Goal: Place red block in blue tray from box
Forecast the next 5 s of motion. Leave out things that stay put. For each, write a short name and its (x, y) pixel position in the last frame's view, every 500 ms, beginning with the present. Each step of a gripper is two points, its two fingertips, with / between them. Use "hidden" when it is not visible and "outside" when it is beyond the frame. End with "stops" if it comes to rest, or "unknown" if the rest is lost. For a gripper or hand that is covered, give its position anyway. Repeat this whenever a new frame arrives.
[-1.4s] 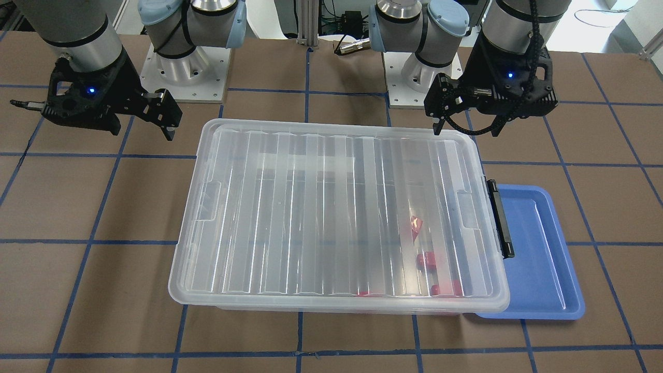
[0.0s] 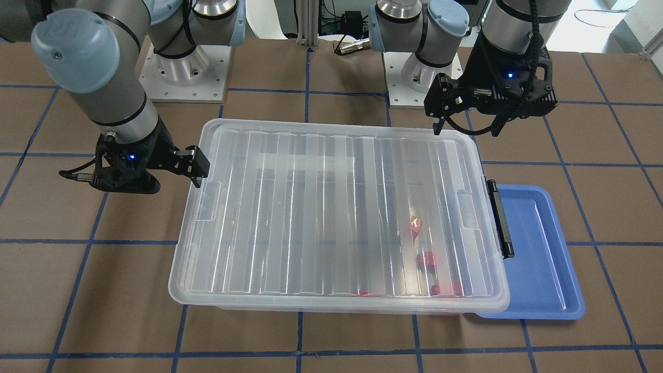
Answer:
clear plastic box lid: (338, 213) (335, 213) (333, 213) (329, 214) (320, 214) (312, 214) (309, 213) (306, 212) (299, 211) (285, 211) (267, 210)
robot's right gripper: (197, 183)/(150, 180) (205, 203)/(159, 201) (203, 212)/(158, 211) (195, 216)/(150, 213) (177, 217)/(131, 215) (169, 215)/(123, 212) (171, 209)/(125, 206) (170, 202)/(124, 199) (162, 200)/(115, 199) (145, 200)/(96, 200) (126, 199)/(76, 200)

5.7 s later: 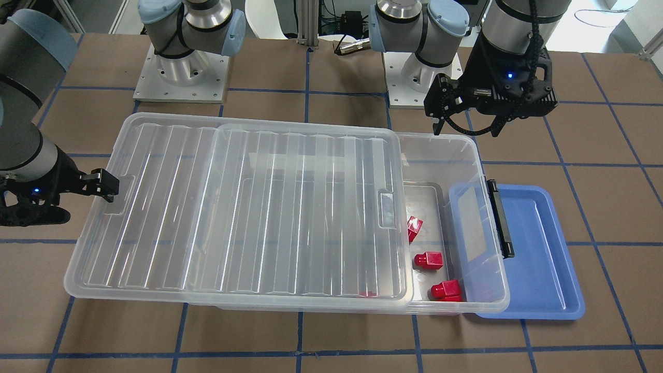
robot's left gripper: (490, 134)/(437, 133) (489, 134)/(437, 133) (488, 134)/(436, 133) (479, 153)/(430, 151) (465, 186)/(423, 180) (450, 194)/(412, 188) (445, 206)/(408, 200) (442, 209)/(406, 204) (440, 214)/(405, 208) (441, 218)/(406, 212) (440, 220)/(406, 215)
robot's right gripper: (109, 197)/(59, 199) (104, 196)/(54, 198) (102, 185)/(50, 187) (98, 149)/(44, 144) (117, 139)/(64, 133) (126, 138)/(73, 133) (125, 138)/(72, 133) (124, 133)/(70, 128) stops

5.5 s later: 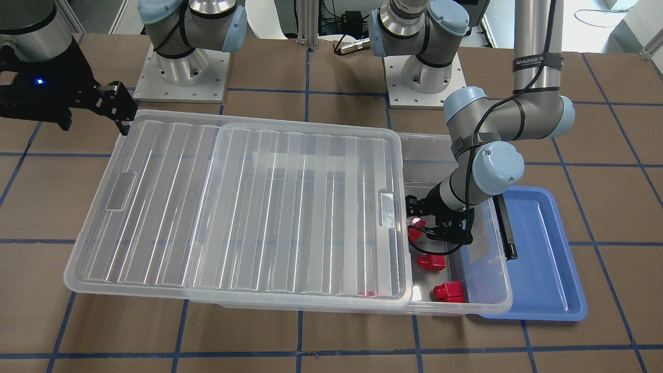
clear plastic box lid: (245, 207) (245, 207) (245, 207) (245, 207) (245, 207) (245, 207) (245, 207) (245, 207) (245, 207) (254, 208) (276, 210)
red block: (415, 230) (419, 231) (424, 232) (429, 234) (450, 219) (478, 197) (547, 206) (539, 223) (526, 241) (518, 252) (518, 252)
robot's left gripper: (435, 222)/(403, 217) (431, 225)/(405, 222) (424, 226)/(412, 225) (432, 227)/(420, 225) (443, 212)/(429, 210) (483, 189)/(467, 187) (553, 194)/(537, 193) (552, 232)/(538, 229) (533, 242)/(521, 239) (541, 246)/(515, 240) (571, 227)/(529, 218)
robot's right gripper: (125, 132)/(70, 126) (125, 132)/(70, 127) (125, 133)/(71, 127) (124, 133)/(70, 128) (124, 134)/(70, 129) (111, 143)/(58, 136) (78, 162)/(28, 157) (78, 180)/(29, 177) (86, 187)/(39, 185) (103, 192)/(56, 193) (122, 199)/(75, 200)

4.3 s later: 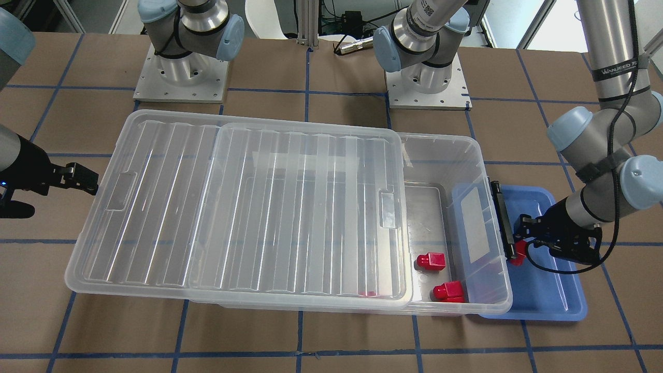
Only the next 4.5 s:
clear plastic box lid: (245, 207) (266, 209) (288, 211) (306, 211) (324, 211) (335, 212) stops
robot's left gripper: (532, 244)/(516, 240) (561, 242)/(522, 233) (567, 203)/(521, 193) (512, 159)/(461, 150) (488, 129)/(436, 123) (493, 130)/(440, 127) (486, 125)/(434, 121) (486, 122)/(434, 119) (486, 123)/(434, 120) (479, 129)/(429, 126)
robot's right gripper: (94, 190)/(48, 189) (112, 197)/(65, 198) (136, 203)/(88, 203) (161, 203)/(114, 203) (175, 202)/(128, 202) (180, 201)/(134, 201) (174, 199)/(125, 200) (170, 163)/(118, 162) (178, 143)/(127, 139) (177, 133)/(127, 129)

